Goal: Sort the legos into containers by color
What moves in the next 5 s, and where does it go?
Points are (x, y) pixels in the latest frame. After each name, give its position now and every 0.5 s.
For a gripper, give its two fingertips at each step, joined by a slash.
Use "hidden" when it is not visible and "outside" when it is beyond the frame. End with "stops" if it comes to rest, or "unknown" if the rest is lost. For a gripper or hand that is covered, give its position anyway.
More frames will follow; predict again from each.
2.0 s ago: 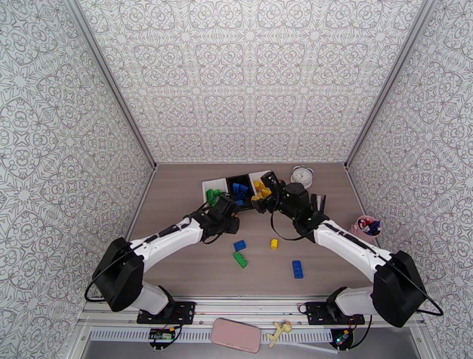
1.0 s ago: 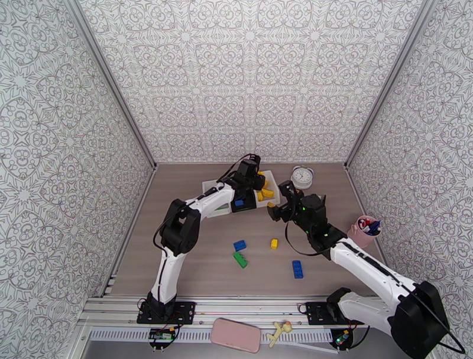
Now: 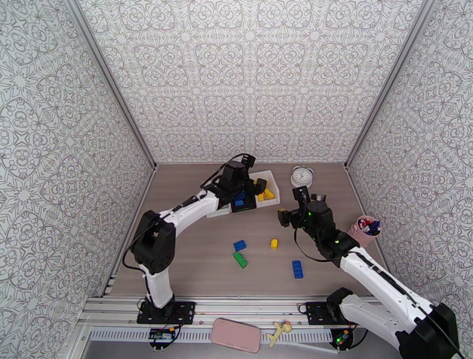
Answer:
long blue lego brick: (297, 269) (297, 269) (297, 269) (297, 268) (297, 264) (285, 231) (256, 195) (243, 185) (241, 186) (242, 192) (242, 192)
left gripper: (245, 177)/(263, 182) (248, 196)/(261, 212) (254, 205)/(264, 224) (255, 206)/(263, 227) (252, 207)/(259, 228) (238, 211)/(248, 232) (225, 211)/(241, 233) (225, 214)/(240, 236) (224, 214)/(239, 235) (227, 215)/(240, 234) (232, 224)/(245, 239)
right gripper: (279, 210)/(312, 201) (287, 237)/(311, 234) (290, 261)/(309, 260) (291, 266)/(304, 265) (292, 261)/(303, 261) (282, 229)/(290, 228) (253, 197)/(260, 194) (240, 187)/(247, 185) (238, 187)/(248, 184) (244, 190)/(263, 184) (260, 208)/(286, 192)

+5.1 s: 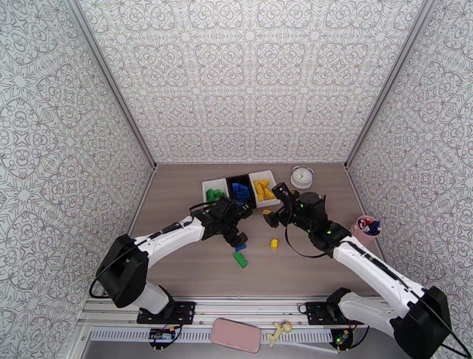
short blue lego brick: (239, 245) hidden hidden hidden hidden hidden (243, 194) stops
left gripper: (234, 225)/(245, 240) (235, 232)/(244, 244) (237, 239)/(243, 247) (239, 236)/(244, 243) (239, 224)/(245, 231) (237, 204)/(246, 209) (236, 184)/(247, 188) (234, 181)/(250, 188) (236, 193)/(251, 209) (236, 211)/(246, 233) (237, 215)/(247, 237)
right gripper: (263, 212)/(290, 194) (264, 215)/(291, 197) (265, 219)/(292, 200) (265, 219)/(293, 200) (264, 218)/(291, 200) (262, 215)/(288, 198) (260, 212)/(284, 197) (265, 216)/(290, 203) (269, 231)/(290, 228) (265, 245)/(282, 244) (269, 244)/(278, 243)

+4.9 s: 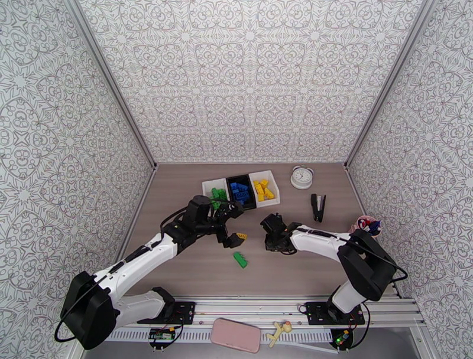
long green lego brick: (240, 259) (240, 259) (240, 259) (240, 259) (240, 259) (240, 259) (240, 259) hidden hidden hidden (225, 206)
left gripper: (237, 214)/(247, 236) (236, 216)/(245, 238) (235, 218)/(245, 239) (233, 220)/(245, 241) (233, 227)/(247, 246) (234, 247)/(246, 264) (237, 254)/(248, 267) (237, 253)/(246, 263) (238, 252)/(244, 259) (233, 234)/(239, 240) (224, 204)/(231, 208)
right gripper: (269, 245)/(279, 244) (268, 241)/(277, 240) (264, 219)/(275, 218) (260, 198)/(273, 196) (257, 183)/(276, 180) (259, 189)/(282, 185) (261, 191)/(284, 187) (262, 191)/(285, 187) (263, 191)/(287, 187) (261, 194)/(284, 188) (253, 200)/(274, 190)

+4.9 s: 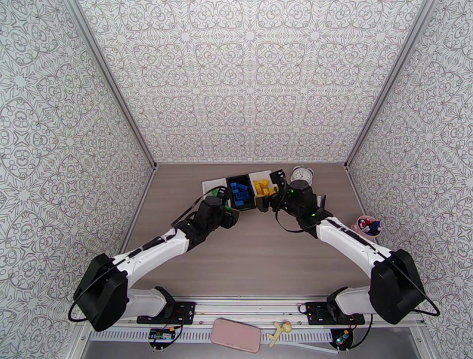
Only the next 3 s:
long green lego brick: (226, 209) (222, 192) hidden hidden (219, 195) stops
left gripper: (225, 208)/(232, 212) (220, 191)/(227, 194) (211, 186)/(223, 188) (201, 189)/(218, 191) (191, 193)/(214, 194) (164, 211)/(195, 210) (158, 216)/(187, 214)
right gripper: (256, 198)/(277, 188) (242, 208)/(261, 194) (241, 207)/(261, 194) (247, 203)/(267, 192) (253, 199)/(273, 191) (292, 195)/(324, 192) (305, 205)/(335, 205)

